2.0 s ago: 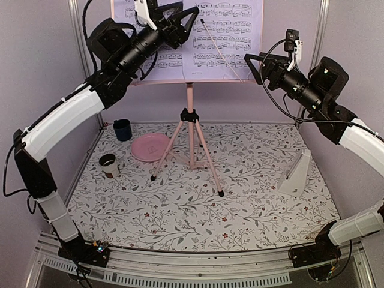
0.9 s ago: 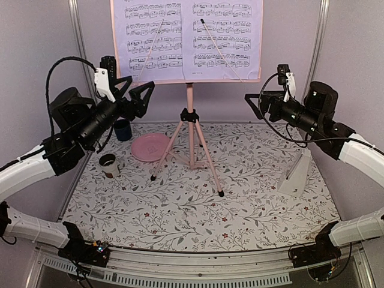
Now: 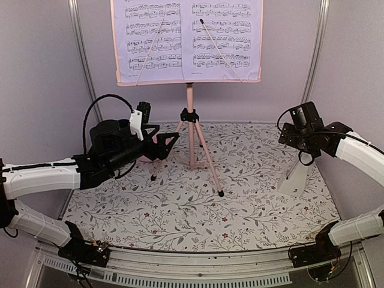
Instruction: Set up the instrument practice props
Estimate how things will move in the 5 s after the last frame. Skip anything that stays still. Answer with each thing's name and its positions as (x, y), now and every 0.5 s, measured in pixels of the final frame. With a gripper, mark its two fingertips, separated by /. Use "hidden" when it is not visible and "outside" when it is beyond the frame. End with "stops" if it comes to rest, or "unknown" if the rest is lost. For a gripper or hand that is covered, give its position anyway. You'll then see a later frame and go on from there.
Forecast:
white metronome: (295, 174) (295, 174) (290, 173) (274, 173) (254, 178) (241, 187) (227, 198) (215, 204) stops
clear plastic metronome cover: (292, 166) (292, 166) (285, 165) (271, 166) (255, 173) (243, 183) (232, 192) (221, 201) stops
robot's left gripper: (160, 127)/(178, 135) (160, 130)/(178, 136) (162, 132)/(179, 138) (162, 132)/(178, 137) (166, 134)/(180, 142) (177, 156)/(183, 168) (188, 189)/(188, 206) (193, 197)/(190, 222) (189, 199)/(188, 226) (191, 199)/(190, 225) (195, 203)/(193, 226)
robot's right gripper: (285, 133)/(308, 143) (293, 146)/(315, 157) (289, 153)/(305, 160) (275, 153)/(288, 155) (257, 159)/(267, 156) (245, 170)/(249, 163) (232, 184)/(230, 173) (223, 194)/(217, 178) (222, 199)/(215, 180) stops

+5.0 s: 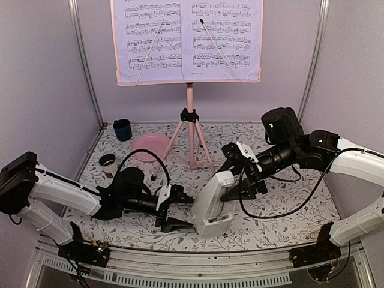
white metronome: (214, 206) (214, 207) (215, 207) (215, 207) (215, 206) (211, 200) (198, 187) (190, 184) (186, 189) stops
clear plastic metronome cover: (220, 203) (221, 204) (221, 204) (221, 204) (221, 203) (213, 195) (196, 183) (185, 179) (180, 185) stops
robot's left gripper: (195, 203)/(193, 226) (196, 204)/(194, 224) (197, 203)/(196, 222) (197, 204)/(196, 222) (197, 204)/(196, 222) (184, 184)/(188, 209) (174, 176)/(185, 196) (169, 174)/(184, 190) (168, 173)/(185, 188) (170, 176)/(187, 190) (179, 167)/(198, 177)
robot's right gripper: (220, 199)/(213, 180) (221, 200)/(214, 181) (221, 200)/(214, 181) (221, 200)/(214, 181) (221, 200)/(214, 181) (207, 190)/(206, 174) (186, 167)/(194, 156) (180, 172)/(190, 163) (169, 169)/(184, 159) (177, 156)/(196, 145) (209, 171)/(226, 162)

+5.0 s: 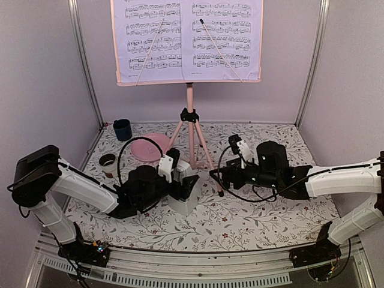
white metronome: (185, 190) (184, 190) (179, 186) (177, 177) (180, 174) (181, 173) (181, 172) (182, 171) (183, 176) (193, 189) (197, 196)
clear plastic metronome cover: (179, 185) (178, 185) (173, 183) (171, 176) (174, 173) (175, 172) (175, 171) (175, 170) (176, 176) (185, 187) (189, 192)
robot's left gripper: (180, 168)/(198, 177) (181, 170)/(196, 177) (174, 165)/(189, 172) (170, 155)/(186, 162) (176, 151)/(193, 160) (176, 151)/(193, 160) (174, 150)/(191, 160) (175, 148)/(191, 160) (178, 154)/(193, 166) (195, 169)/(206, 182) (201, 174)/(211, 188)
robot's right gripper: (211, 172)/(227, 163) (213, 182)/(227, 173) (207, 195)/(216, 186) (199, 191)/(209, 182) (194, 185)/(201, 178) (198, 179)/(199, 178) (198, 178)/(199, 177) (203, 174)/(203, 174) (207, 171)/(212, 169) (208, 176)/(218, 171) (204, 170)/(215, 164)

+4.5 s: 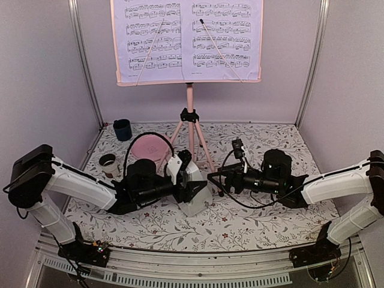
white metronome: (194, 190) (197, 196) (195, 199) stops
clear plastic metronome cover: (186, 188) (189, 192) (187, 194) (187, 194) (187, 194) (187, 194) (185, 193) (181, 190) (168, 187) (153, 188) (139, 192)
robot's left gripper: (195, 169)/(206, 182) (201, 174)/(211, 188) (197, 169)/(209, 189) (189, 170)/(195, 185) (189, 171)/(193, 182) (189, 172)/(192, 181) (187, 172)/(190, 181) (182, 172)/(185, 182) (165, 164)/(170, 171) (145, 165)/(153, 166) (142, 174)/(150, 175)
robot's right gripper: (208, 176)/(218, 171) (204, 170)/(215, 164) (200, 170)/(210, 164) (193, 173)/(202, 167) (194, 174)/(203, 171) (193, 174)/(201, 172) (192, 174)/(200, 172) (192, 172)/(200, 170) (192, 171)/(200, 168) (193, 173)/(201, 168) (193, 173)/(203, 167)

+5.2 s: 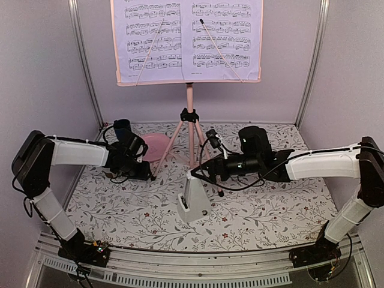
robot's left gripper: (142, 174)/(150, 175) (140, 167)/(153, 169) (166, 175)/(169, 179) (182, 179)/(183, 182) (187, 180)/(188, 182) (190, 184)/(190, 185) (185, 182)/(186, 189) (193, 196)/(194, 209) (213, 214)/(212, 232) (199, 186)/(202, 208) (155, 159)/(163, 168)
robot's right gripper: (192, 173)/(203, 167) (193, 172)/(204, 165) (194, 174)/(201, 169) (193, 175)/(199, 171) (194, 175)/(198, 171) (194, 173)/(198, 170) (194, 174)/(198, 170) (194, 173)/(198, 170) (194, 173)/(198, 170) (193, 173)/(200, 167) (199, 165)/(209, 158)

